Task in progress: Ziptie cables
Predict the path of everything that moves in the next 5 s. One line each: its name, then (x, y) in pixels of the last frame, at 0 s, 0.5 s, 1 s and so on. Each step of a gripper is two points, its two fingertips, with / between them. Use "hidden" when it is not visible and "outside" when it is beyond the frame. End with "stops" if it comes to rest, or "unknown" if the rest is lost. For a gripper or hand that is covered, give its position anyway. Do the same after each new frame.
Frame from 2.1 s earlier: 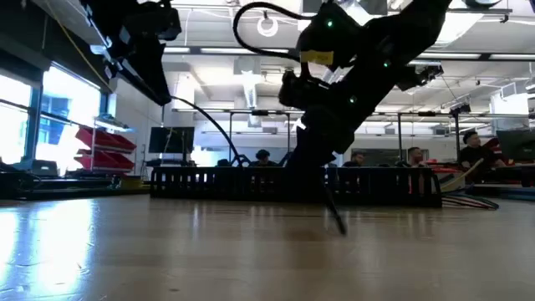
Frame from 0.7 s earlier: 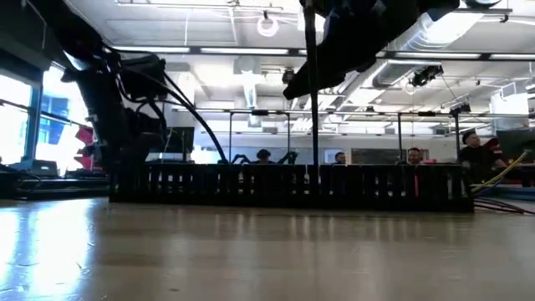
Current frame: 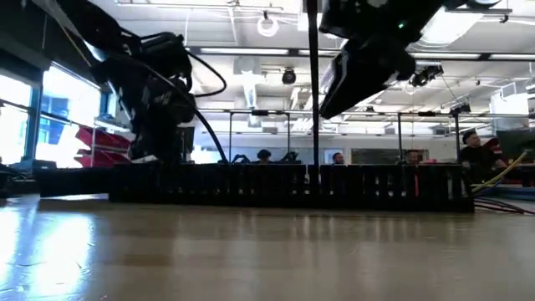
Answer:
long black duct cover: (150, 180) (159, 165) (216, 151) (273, 137) (332, 114) (355, 71) (349, 43) (349, 58) (355, 79) (350, 67) (340, 60)
left gripper: (159, 177)/(171, 177) (167, 167)/(179, 167) (163, 145)/(172, 144) (159, 123)/(164, 121) (131, 101)/(167, 96) (123, 82)/(166, 57) (129, 79)/(161, 43) (139, 80)/(160, 61) (136, 90)/(161, 76) (130, 95)/(159, 63) (108, 86)/(135, 38)
right gripper: (320, 115)/(325, 119) (260, 136)/(265, 145) (305, 131)/(311, 136) (350, 126)/(356, 127) (431, 110)/(441, 111) (475, 88)/(486, 105) (476, 77)/(487, 107) (479, 82)/(489, 110) (481, 88)/(492, 114) (479, 85)/(490, 112) (442, 64)/(462, 79)

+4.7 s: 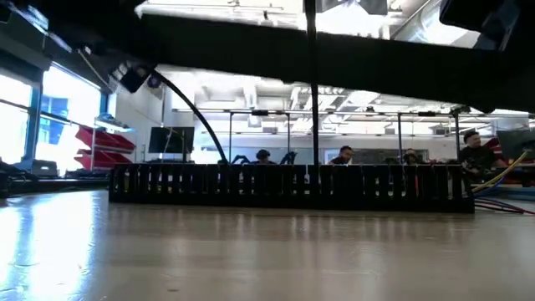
long black duct cover: (347, 59) (335, 61) (330, 69) (329, 67) (328, 65) (314, 78) (293, 100) (281, 122) (287, 132) (291, 125) (287, 128)
left gripper: (132, 92)/(157, 54) (93, 81)/(120, 27) (77, 75)/(104, 17) (77, 75)/(103, 17) (77, 74)/(101, 17) (65, 78)/(104, 40) (52, 84)/(111, 74) (72, 96)/(123, 92) (124, 127)/(132, 124) (144, 125)/(151, 120) (144, 124)/(151, 118)
right gripper: (478, 84)/(488, 111) (418, 51)/(444, 57) (359, 40)/(364, 47) (341, 70)/(366, 85) (356, 97)/(373, 114) (347, 104)/(357, 122) (322, 110)/(325, 134) (308, 135)/(312, 151) (312, 141)/(316, 157) (316, 136)/(318, 150) (310, 140)/(314, 155)

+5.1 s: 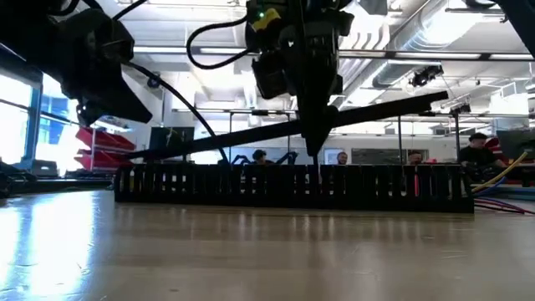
black slotted cable duct: (293, 186) (293, 186) (293, 186) (293, 187) (293, 187) (279, 186) stops
long black duct cover: (286, 129) (297, 136) (297, 130) (284, 151) (277, 154) (273, 111) (269, 116) (244, 99) (255, 66) (280, 48) (305, 30)
black zip tie: (189, 106) (189, 106) (189, 106) (202, 101) (199, 111) (212, 93) (213, 100) (214, 106) (213, 110) (213, 108) (213, 105)
black zip tie: (310, 92) (310, 92) (310, 92) (308, 92) (318, 93) (331, 90) (332, 90) (334, 90) (339, 99) (338, 95) (336, 91)
bundle of coloured cables: (351, 191) (351, 191) (351, 191) (352, 192) (353, 192) (337, 190) stops
left gripper: (144, 124)/(151, 118) (140, 160)/(146, 155) (143, 136)/(150, 131) (140, 142)/(147, 137) (136, 133)/(145, 124) (116, 135)/(131, 107) (113, 149)/(125, 121) (71, 113)/(88, 75) (38, 94)/(59, 38) (39, 88)/(72, 29) (40, 81)/(86, 21)
right gripper: (309, 140)/(313, 156) (321, 150)/(324, 166) (315, 148)/(318, 162) (313, 150)/(318, 162) (319, 139)/(327, 144) (328, 93)/(336, 96) (329, 90)/(338, 94) (334, 59)/(339, 64) outside outside outside

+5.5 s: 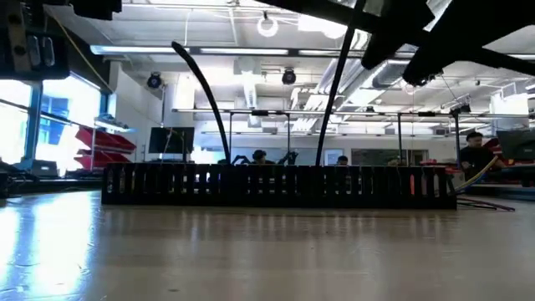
black slotted cable duct: (279, 186) (279, 186) (279, 186) (279, 186) (279, 186) (279, 186) (282, 186) (286, 186) (293, 186) (304, 186) (316, 186)
long black duct cover: (330, 12) (306, 53) (288, 91) (272, 128) (271, 127) (272, 123) (275, 128) (277, 133) (282, 137) (290, 137) (298, 138)
black zip tie: (212, 103) (212, 103) (212, 103) (212, 103) (213, 102) (213, 101) (216, 101) (221, 102) (229, 101) (244, 100) (258, 98)
black zip tie: (334, 88) (334, 88) (334, 88) (334, 88) (336, 88) (335, 88) (339, 88) (343, 89) (351, 90) (366, 90) (380, 90)
bundle of coloured cables: (337, 190) (337, 190) (337, 190) (337, 190) (337, 190) (337, 190) (340, 190) (344, 190) (351, 190) (362, 190) (374, 191)
left gripper: (42, 75)/(100, 13) (63, 67)/(97, 19) (88, 83)/(108, 55) (114, 105)/(123, 97) (130, 104)/(136, 100) (116, 145)/(125, 140) (120, 148)/(128, 142) (129, 138)/(136, 132) (139, 137)/(146, 132) (153, 151)/(160, 145) (167, 164)/(175, 158)
right gripper: (367, 67)/(410, 82) (380, 94)/(415, 91) (356, 117)/(373, 118) (323, 139)/(320, 148) (318, 137)/(312, 148) (318, 135)/(312, 145) (321, 140)/(316, 150) (325, 145)/(320, 156) (331, 150)/(325, 159) (340, 151)/(333, 160) (349, 153)/(341, 161)

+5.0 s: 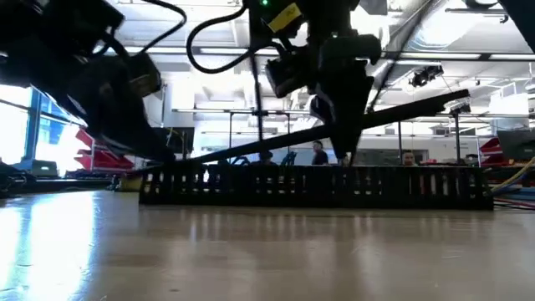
black slotted cable duct: (316, 186) (345, 186) (374, 186) (374, 186) (346, 186) (311, 186) stops
long black duct cover: (298, 138) (321, 105) (344, 73) (409, 63) (389, 78) (347, 99) (318, 118) (308, 140) (309, 147) (311, 152) (312, 154)
black zip tie: (258, 98) (327, 96) (395, 94) (395, 94) (344, 98) (280, 104) (287, 109) (285, 107) (294, 109) (297, 113) (315, 144)
black zip tie: (380, 90) (430, 98) (481, 106) (481, 106) (442, 103) (393, 99) (391, 94) (389, 96) (398, 99) (401, 99) (398, 114)
bundle of coloured cables: (374, 191) (403, 191) (432, 191) (432, 191) (404, 191) (369, 191) stops
left gripper: (167, 164)/(175, 158) (160, 130)/(189, 109) (154, 95)/(202, 59) (191, 173)/(208, 159) (172, 191)/(185, 180) (138, 194)/(155, 182) (138, 116)/(142, 112) (155, 126)/(160, 120) (163, 150)/(169, 144) (169, 156)/(175, 150) (179, 149)/(185, 143)
right gripper: (349, 153)/(341, 161) (371, 116)/(360, 126) (393, 79)/(379, 91) (428, 77)/(422, 90) (423, 98)/(412, 112) (408, 125)/(390, 139) (373, 145)/(357, 156) (368, 161)/(353, 171) (366, 169)/(354, 178) stops

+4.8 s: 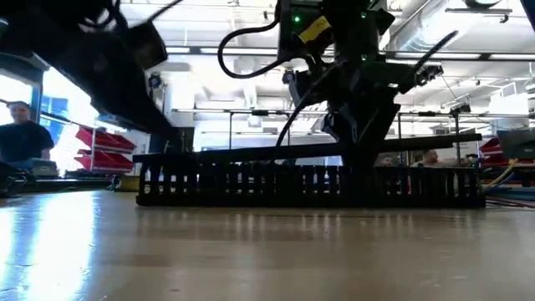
black slotted cable duct: (311, 186) (318, 186) (312, 186) (310, 185) (304, 185) (297, 185) (285, 185) (282, 185) (280, 185) (294, 185) (303, 185)
long black duct cover: (308, 151) (317, 158) (312, 160) (310, 161) (304, 165) (296, 162) (283, 165) (278, 165) (277, 167) (291, 167) (301, 167)
black zip tie: (295, 114) (345, 190) (380, 205) (382, 209) (388, 221) (397, 208) (398, 209) (390, 209) (392, 216) (415, 217) (426, 214)
black zip tie: (396, 102) (400, 132) (397, 140) (398, 157) (399, 206) (391, 150) (395, 150) (401, 168) (422, 201) (438, 213) (451, 212)
bundle of coloured cables: (368, 190) (373, 190) (364, 189) (361, 189) (352, 188) (342, 188) (325, 186) (321, 186) (319, 186) (330, 186) (337, 186)
left gripper: (173, 143)/(180, 136) (188, 159)/(194, 154) (191, 162)/(196, 157) (190, 162)/(196, 157) (189, 162)/(195, 157) (188, 162)/(193, 157) (186, 162)/(192, 157) (184, 162)/(190, 157) (182, 162)/(188, 157) (165, 156)/(183, 149) (157, 151)/(181, 144)
right gripper: (366, 171)/(354, 181) (373, 173)/(358, 182) (360, 152)/(341, 155) (295, 144)/(290, 141) (296, 156)/(290, 153) (295, 141)/(290, 138) (308, 157)/(302, 155) (318, 153)/(313, 151) (323, 163)/(317, 160) (339, 156)/(334, 154) (378, 168)/(370, 167)

